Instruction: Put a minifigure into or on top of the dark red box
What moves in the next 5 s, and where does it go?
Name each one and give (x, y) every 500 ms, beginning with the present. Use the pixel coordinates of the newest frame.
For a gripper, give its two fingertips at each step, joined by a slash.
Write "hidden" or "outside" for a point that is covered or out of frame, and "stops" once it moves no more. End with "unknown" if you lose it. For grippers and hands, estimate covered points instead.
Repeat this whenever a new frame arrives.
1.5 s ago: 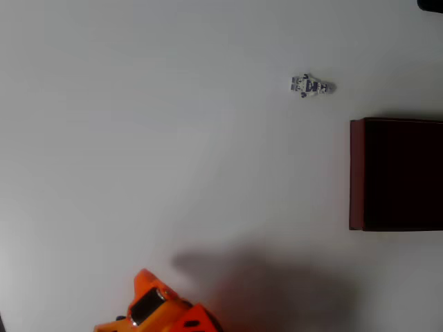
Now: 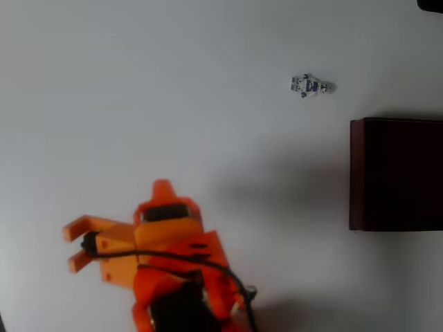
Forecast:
white and blue minifigure: (311, 86) (311, 86) (311, 86) hidden hidden hidden hidden (307, 78) hidden hidden (404, 170)
gripper: (165, 214)/(162, 187) (235, 157)/(233, 135) (278, 116)/(277, 98) (305, 102)/(304, 83) (323, 94)/(322, 75) (322, 95)/(321, 76) (316, 90)/(315, 71) (314, 93)/(314, 86) (335, 99)/(336, 92) (441, 173)/outside (404, 182)/(418, 171)

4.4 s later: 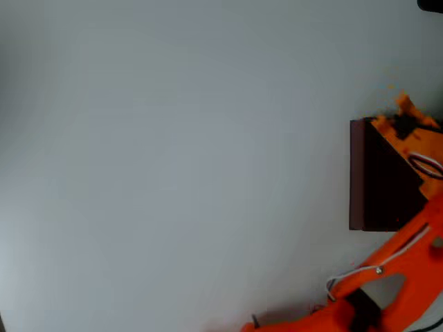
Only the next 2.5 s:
white and blue minifigure: hidden (407, 170) (395, 168) stops
gripper: (431, 158)/(436, 153) (408, 183)/(414, 178) (412, 191)/(432, 175) (274, 234)/(285, 212) (137, 266)/(137, 265) (135, 285)/(133, 283)

